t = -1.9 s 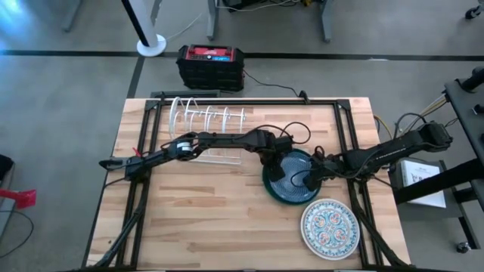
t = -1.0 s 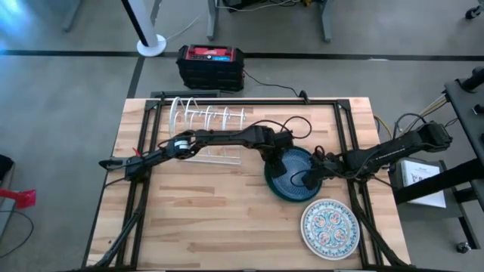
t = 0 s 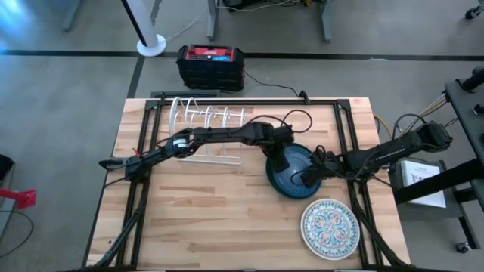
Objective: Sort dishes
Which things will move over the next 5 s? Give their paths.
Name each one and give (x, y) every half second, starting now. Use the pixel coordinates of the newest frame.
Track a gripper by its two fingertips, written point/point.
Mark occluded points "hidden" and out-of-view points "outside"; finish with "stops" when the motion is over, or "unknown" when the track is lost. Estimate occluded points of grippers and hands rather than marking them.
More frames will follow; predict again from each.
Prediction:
robot's left gripper: (279, 157)/(282, 163) (278, 155)/(281, 161) (278, 154)/(282, 160) (280, 151)/(284, 157) (281, 150)/(285, 156) (281, 150)/(282, 152) stops
robot's right gripper: (305, 168)/(305, 168) (304, 167)/(304, 167) (304, 163)/(304, 163) (302, 162)/(302, 162) (301, 161)/(301, 161) (301, 160)/(301, 160) (301, 160)/(301, 160) (300, 159)/(300, 159) (300, 157)/(300, 157) (304, 155)/(304, 155) (305, 154)/(306, 154)

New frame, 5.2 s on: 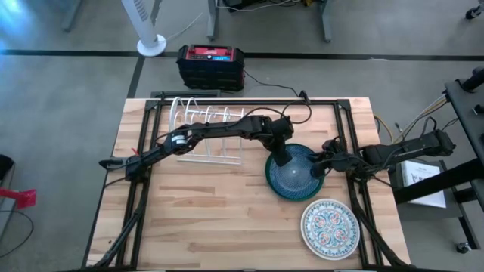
blue patterned plate: (296, 172) (296, 174) (296, 176) (296, 177) (296, 178) (294, 177) (294, 176) (293, 175) (294, 172) (294, 168) (293, 161)
robot's left gripper: (282, 152)/(282, 152) (283, 153)/(284, 154) (284, 155)/(285, 155) (287, 155)/(287, 156) (288, 154)/(288, 155) (288, 148)/(289, 151) (282, 153)/(282, 162) (280, 159)/(281, 167) (283, 163)/(283, 164) (285, 159)/(285, 159) (282, 149)/(282, 150)

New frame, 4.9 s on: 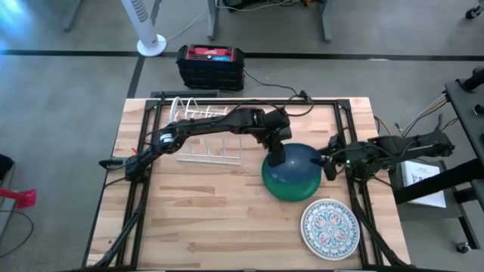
blue patterned plate: (294, 164) (281, 134) (257, 104) (245, 99) (244, 112) (233, 94) (219, 70) (219, 90) (207, 89) (197, 86) (196, 89)
robot's left gripper: (283, 152)/(283, 152) (267, 131)/(267, 131) (238, 104)/(238, 105) (225, 101)/(226, 101) (229, 113)/(229, 113) (227, 121)/(227, 121) (205, 82)/(206, 83) (204, 91)/(204, 91) (192, 90)/(192, 90) (181, 85)/(182, 85) (181, 89)/(182, 89)

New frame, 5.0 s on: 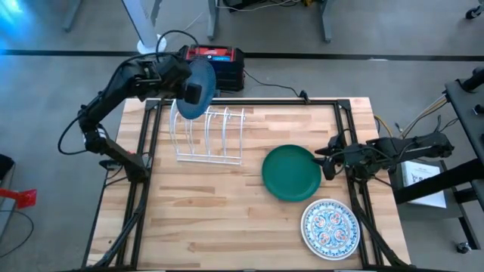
blue patterned plate: (196, 89) (195, 95) (197, 104) (203, 111) (206, 116) (210, 121) (213, 126) (213, 129) (209, 136) stops
white wire dish rack: (208, 134) (207, 135) (204, 138) (209, 142) (210, 143) (211, 145) stops
white plate: (175, 119) (174, 119) (172, 118) (177, 117) (178, 117) (181, 118) (184, 119) stops
robot's left gripper: (181, 89)/(182, 89) (182, 95)/(182, 95) (185, 104)/(186, 104) (193, 110)/(193, 110) (198, 114)/(198, 115) (202, 119)/(202, 120) (206, 124)/(206, 124) (206, 126)/(206, 126) (200, 134)/(200, 134) stops

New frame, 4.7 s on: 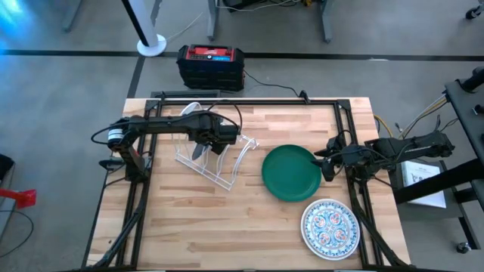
robot's left gripper: (200, 134)/(201, 135) (200, 134)/(201, 135) (198, 134)/(202, 136) (198, 134)/(203, 137) (203, 129)/(209, 133) (204, 131)/(209, 134) (203, 130)/(208, 133) (203, 131)/(208, 134) (201, 128)/(206, 132) (207, 126)/(212, 130) (216, 138)/(221, 144)
robot's right gripper: (311, 161)/(314, 154) (311, 161)/(314, 154) (311, 161)/(314, 154) (311, 161)/(314, 154) (311, 161)/(314, 154) (311, 161)/(314, 154) (311, 161)/(314, 154) (308, 160)/(311, 153) (308, 159)/(311, 153) (303, 159)/(305, 151) (284, 157)/(285, 153)

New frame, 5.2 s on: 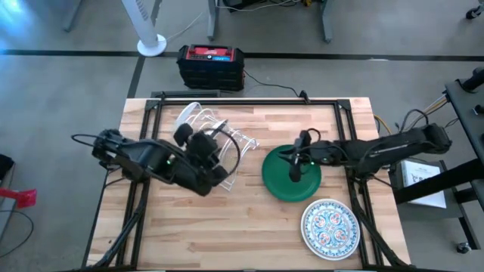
blue patterned plate: (209, 139) (209, 139) (208, 138) (207, 136) (206, 133) (206, 131) (206, 131) (206, 131) (206, 131) stops
white wire dish rack: (213, 148) (213, 148) (212, 147) (212, 146) (212, 143) (213, 141) (213, 141) (213, 141) (212, 140) (211, 137) (210, 136)
robot's left gripper: (216, 141)/(221, 147) (212, 144)/(217, 150) (210, 142)/(215, 148) (210, 143)/(215, 148) (209, 142)/(214, 147) (208, 138)/(213, 144) (207, 136)/(213, 141) stops
robot's right gripper: (278, 155)/(279, 152) (263, 146)/(263, 146) (251, 146)/(251, 146) (250, 140)/(250, 140) (253, 130)/(253, 130) (254, 122)/(254, 122) (259, 120)/(259, 120) (252, 132)/(252, 132) (250, 126)/(250, 126) (248, 117)/(248, 117) (245, 117)/(245, 117)

